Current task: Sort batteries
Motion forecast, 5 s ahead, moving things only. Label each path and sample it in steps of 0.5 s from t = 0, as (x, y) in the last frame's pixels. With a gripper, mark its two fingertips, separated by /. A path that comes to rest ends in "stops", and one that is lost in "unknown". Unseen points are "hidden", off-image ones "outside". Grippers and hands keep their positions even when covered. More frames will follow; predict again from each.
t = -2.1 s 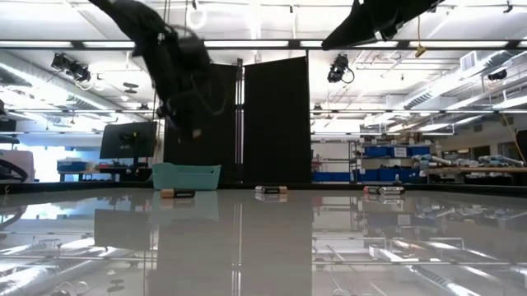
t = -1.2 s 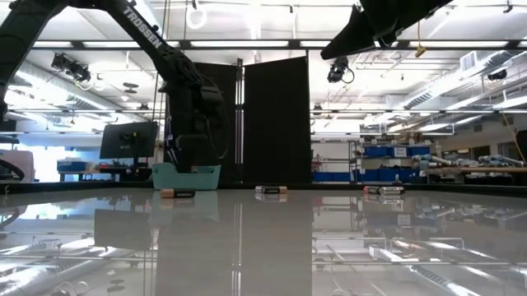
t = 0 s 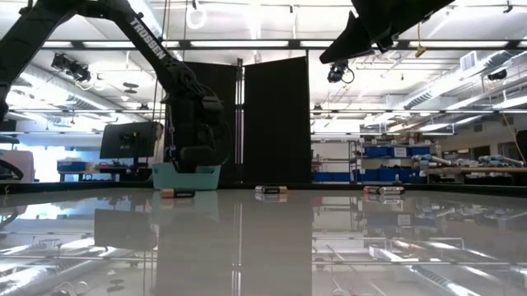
silver and black battery: (391, 191) (391, 191) (391, 191) (391, 191) (391, 191) (391, 191) (388, 186) (380, 174) (278, 67) (267, 39) (265, 30)
robot's left gripper: (186, 188)/(187, 189) (189, 180)/(192, 181) (195, 162)/(197, 164) (195, 139)/(198, 140) (203, 109)/(205, 107) (210, 96)/(211, 94) (211, 93)/(211, 91) (224, 65)/(225, 61) (228, 49)/(228, 42) (260, 35)/(258, 16) (280, 21)/(278, 4)
robot's right gripper: (322, 62)/(322, 62) (323, 67)/(323, 67) (329, 71)/(329, 71) (359, 114)/(359, 113) (386, 150)/(385, 149) (398, 182)/(392, 179) (404, 196)/(399, 193) (406, 185)/(403, 184) (282, 76)/(281, 79) (266, 43)/(267, 46) (266, 41)/(266, 44)

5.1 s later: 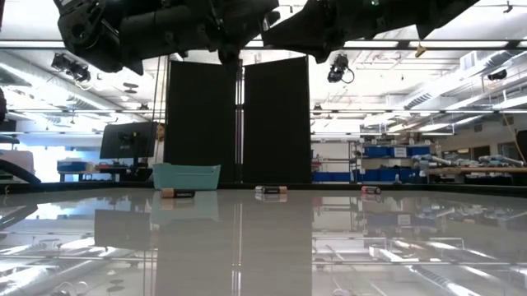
silver and black battery: (265, 30) (265, 30) (177, 42) (90, 55) (37, 62) hidden hidden hidden hidden hidden hidden
robot's left gripper: (279, 13)/(277, 0) (278, 6)/(277, 1) outside (192, 23)/(189, 18) outside outside outside outside outside outside (68, 62)/(68, 62)
robot's right gripper: (266, 41)/(266, 43) (266, 39)/(266, 42) (269, 28)/(271, 39) (289, 85)/(290, 87) (284, 102)/(284, 102) (283, 102)/(283, 102) (283, 102)/(283, 102) (283, 102)/(283, 102) (282, 104)/(282, 104) (286, 117)/(288, 117) (297, 136)/(297, 136)

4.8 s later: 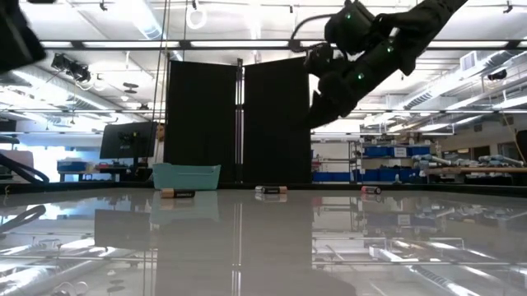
black and copper battery: (274, 190) (274, 190) (274, 190) (274, 190) (273, 188) (271, 183) (264, 175) (255, 119) (265, 53) (265, 46) (263, 39)
robot's left gripper: (17, 60)/(16, 59) (155, 53)/(154, 53) (199, 69)/(199, 69) (202, 86)/(202, 86) (203, 85)/(203, 84) (204, 85)/(203, 85) (210, 62)/(210, 62) (221, 54)/(218, 48) (262, 48)/(260, 34) (281, 34)/(278, 19) (281, 31)/(279, 23)
robot's right gripper: (293, 131)/(294, 131) (298, 135)/(298, 136) (292, 165)/(291, 164) (290, 188)/(287, 185) (283, 187)/(281, 186) (283, 195)/(282, 194) (273, 178)/(271, 179) (260, 123)/(261, 124) (265, 59)/(265, 62) stops

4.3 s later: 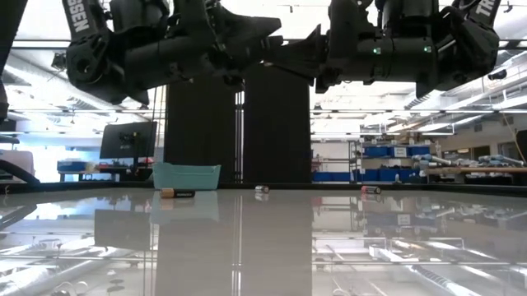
black and copper battery: (266, 49) (264, 41) (262, 34) (255, 38) (226, 84) (198, 131) hidden hidden hidden hidden hidden
robot's left gripper: (281, 37)/(279, 22) (280, 29)/(278, 18) (280, 30)/(280, 26) (269, 9)/(268, 5) (251, 55)/(251, 52) (210, 128)/(211, 128) (200, 176)/(201, 176) (198, 184)/(200, 184) (197, 184)/(199, 185) (196, 179)/(200, 180) (217, 131)/(221, 131)
robot's right gripper: (265, 57)/(266, 60) (266, 56)/(267, 59) (266, 57)/(267, 60) (267, 66)/(274, 72) (275, 111)/(282, 110) (280, 126)/(285, 124) (284, 135)/(287, 133) (285, 136)/(287, 134) (285, 136)/(287, 134) (285, 136)/(287, 134) (303, 126)/(304, 124)

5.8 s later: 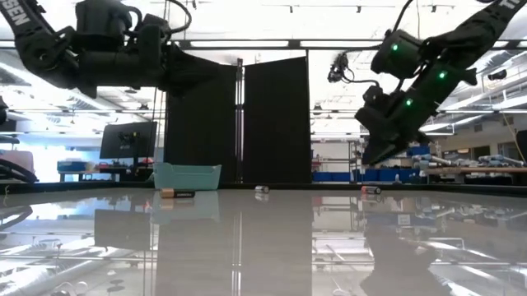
red battery: (371, 190) (371, 190) (369, 185) (382, 153) (427, 112) hidden hidden hidden hidden hidden hidden
robot's left gripper: (221, 73)/(220, 67) (220, 69)/(218, 64) (220, 75)/(218, 70) (219, 77)/(217, 72) (220, 77)/(218, 72) (220, 76)/(218, 72) (220, 69)/(218, 65) (221, 69)/(219, 63) (228, 104)/(227, 100) (203, 121)/(201, 114) (229, 128)/(229, 123)
robot's right gripper: (364, 163)/(371, 164) (371, 186)/(381, 185) (368, 195)/(376, 195) (377, 155)/(379, 156) (468, 87)/(469, 94) outside outside outside outside (497, 106)/(497, 106) (392, 102)/(392, 102)

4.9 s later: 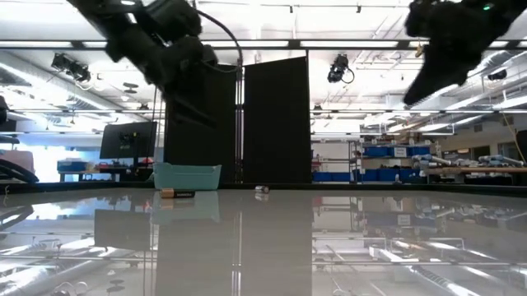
silver and black battery: (262, 189) (262, 189) (262, 189) (262, 189) (262, 189) (263, 189) (265, 190) (259, 176) (223, 151) (132, 113) (42, 75)
robot's left gripper: (218, 129)/(220, 122) (246, 143)/(243, 142) (255, 169)/(250, 170) (259, 175)/(252, 177) (260, 181)/(253, 183) (262, 182)/(254, 184) (261, 191)/(254, 193) (248, 190)/(246, 191) (243, 139)/(241, 139) (174, 81)/(170, 79) (38, 83)/(30, 80)
robot's right gripper: (409, 104)/(409, 104) (380, 110)/(380, 110) (386, 126)/(386, 126) (385, 126)/(385, 126) (385, 125)/(385, 125) (385, 125)/(385, 125) (385, 125)/(385, 125) (385, 125)/(385, 125) (383, 123)/(383, 124) (374, 112)/(374, 112) (355, 98)/(355, 98)

